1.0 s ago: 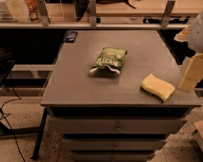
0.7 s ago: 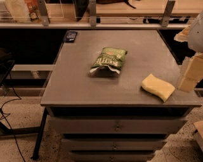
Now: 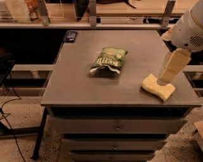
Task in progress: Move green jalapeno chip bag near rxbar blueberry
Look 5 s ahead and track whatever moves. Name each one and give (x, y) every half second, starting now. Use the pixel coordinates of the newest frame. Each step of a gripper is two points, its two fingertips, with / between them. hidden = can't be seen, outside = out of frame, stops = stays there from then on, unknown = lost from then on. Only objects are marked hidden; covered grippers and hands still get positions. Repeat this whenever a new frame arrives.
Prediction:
green jalapeno chip bag: (109, 60) (109, 60) (109, 60) (109, 60) (108, 59) (107, 58) (106, 57) (105, 56) (105, 56) (104, 51) (108, 46)
robot gripper: (161, 84)/(162, 37) (143, 77)/(150, 37) (126, 74)/(136, 37) (119, 75)/(128, 42) (114, 73)/(122, 48) (112, 69)/(116, 54) (109, 65)/(111, 60) (108, 64)/(110, 60) (108, 63)/(109, 60) (108, 58)/(109, 54) (111, 53)/(112, 49)

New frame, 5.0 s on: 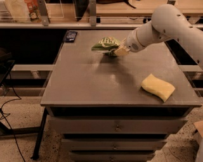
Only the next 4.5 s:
green jalapeno chip bag: (108, 46) (105, 42) (98, 41) (92, 40) (88, 39) (85, 38) (82, 37) (80, 40) stops
robot gripper: (111, 53)/(112, 49) (108, 49)/(109, 45) (102, 48)/(103, 44) (95, 47)/(96, 44) (91, 46)/(92, 43) (88, 45)/(89, 42) (86, 44)/(87, 40) (86, 50)/(90, 34) (88, 53)/(94, 27) (88, 45)/(96, 19)

